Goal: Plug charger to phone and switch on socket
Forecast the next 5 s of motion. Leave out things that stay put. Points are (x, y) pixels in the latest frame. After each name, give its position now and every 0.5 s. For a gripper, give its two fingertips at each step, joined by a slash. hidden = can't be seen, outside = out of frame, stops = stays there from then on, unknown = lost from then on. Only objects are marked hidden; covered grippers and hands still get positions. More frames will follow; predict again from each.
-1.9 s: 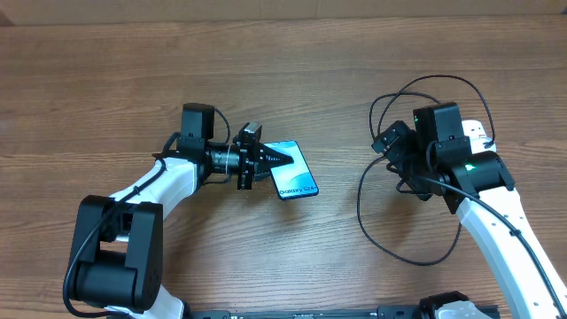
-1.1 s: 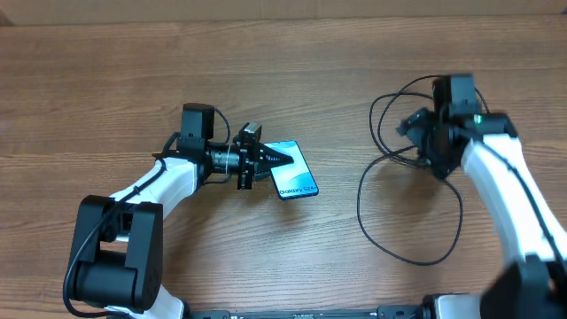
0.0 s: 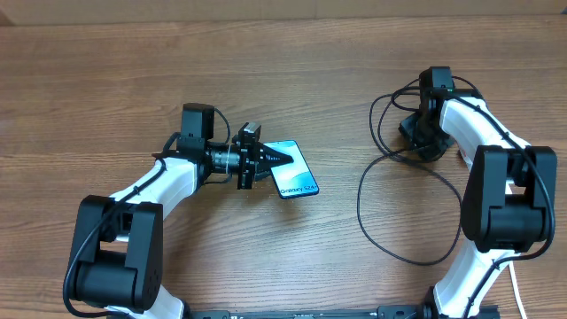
Galaxy smartphone with blue screen: (291, 169) (291, 169) (291, 169) (276, 149) (263, 139) (266, 139) (269, 139) (276, 142) stops
black charger cable: (408, 160) (408, 160) (410, 162) (415, 171) (411, 181) (406, 181) stops
robot's left gripper: (289, 163)/(289, 163) (289, 163)/(289, 163) (289, 164)/(289, 164) (278, 142)/(278, 142) (261, 131)/(261, 131) (270, 132)/(270, 132) (270, 130)/(270, 130) (276, 133)/(276, 132) (283, 136)/(283, 136) stops
robot's right gripper: (410, 138)/(422, 152) (418, 145)/(419, 145) (418, 152)/(418, 152) (399, 148)/(399, 148) (333, 211)/(333, 211) (297, 221)/(297, 221) (287, 219)/(287, 219) (291, 211)/(291, 211) (293, 208)/(293, 208) stops

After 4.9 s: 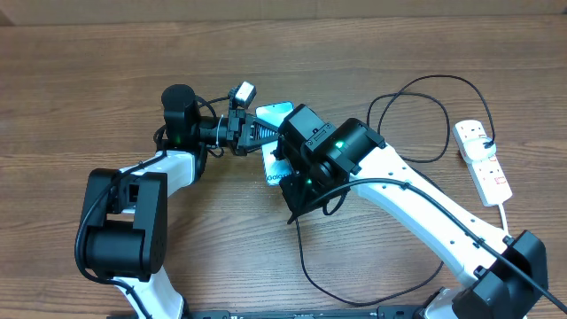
robot's right gripper: (294, 206)/(294, 206) (293, 206)/(293, 206) (299, 208)/(299, 208) (296, 210)/(296, 210) (294, 208)/(294, 208) (292, 206)/(292, 206) (291, 202)/(291, 202) (295, 194)/(295, 194) (296, 181)/(296, 181) (309, 183)/(309, 183) (321, 188)/(367, 177)

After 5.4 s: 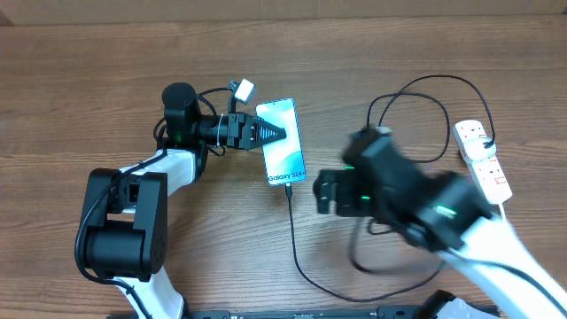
robot's right gripper: (319, 189)/(368, 189) (283, 212)/(330, 204) (279, 211)/(307, 206) (297, 209)/(297, 209) (292, 199)/(292, 199) (297, 215)/(297, 215) (289, 220)/(289, 220) (297, 209)/(297, 209) stops

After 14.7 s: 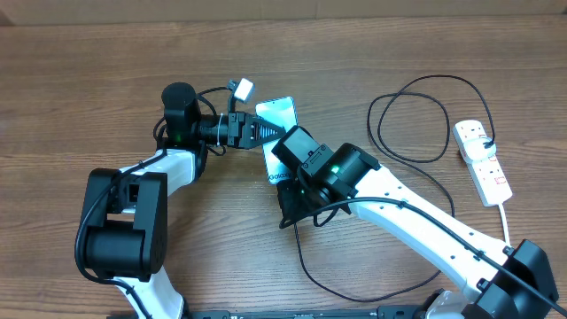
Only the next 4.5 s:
Galaxy smartphone with blue screen: (281, 140) (281, 140) (281, 140) (282, 140) (283, 138) (282, 136) (280, 132) (281, 129) (295, 139) (317, 143)
robot's left gripper: (284, 134)/(284, 134) (284, 134)/(284, 134) (284, 132)/(284, 132) (284, 133)/(284, 133) (283, 130)/(283, 130) (283, 130)/(283, 130) (282, 128)/(282, 128) (282, 123)/(282, 123) (295, 129)/(295, 129) (322, 137)/(322, 137)
robot's right gripper: (292, 206)/(292, 206) (290, 205)/(290, 205) (296, 199)/(297, 199) (287, 209)/(323, 202) (289, 205)/(323, 199) (298, 191)/(310, 189) (296, 187)/(296, 187) (298, 179)/(298, 179) (285, 172)/(319, 168) (381, 156)/(440, 163)

